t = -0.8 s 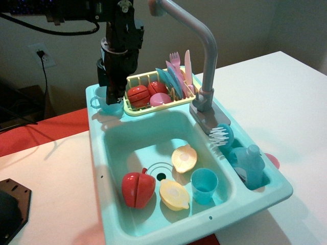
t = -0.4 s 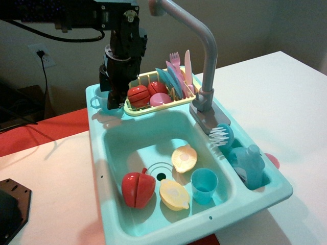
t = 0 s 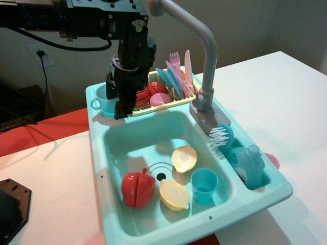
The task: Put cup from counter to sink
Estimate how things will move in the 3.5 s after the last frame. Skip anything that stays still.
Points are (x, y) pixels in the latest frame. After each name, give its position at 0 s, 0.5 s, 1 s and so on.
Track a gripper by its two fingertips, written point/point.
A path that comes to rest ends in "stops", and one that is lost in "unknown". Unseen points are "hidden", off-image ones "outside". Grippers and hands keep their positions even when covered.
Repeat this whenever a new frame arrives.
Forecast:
light blue cup with handle: (107, 101) (108, 101) (109, 101) (125, 93) (158, 126) (162, 136) (155, 139) (151, 140)
black robot gripper: (111, 99)/(119, 118) (110, 102)/(116, 119) (110, 104)/(113, 118) (127, 96)/(130, 111) (159, 132)/(160, 146) (161, 140)/(161, 153) (154, 143)/(155, 155) (148, 142)/(152, 154)

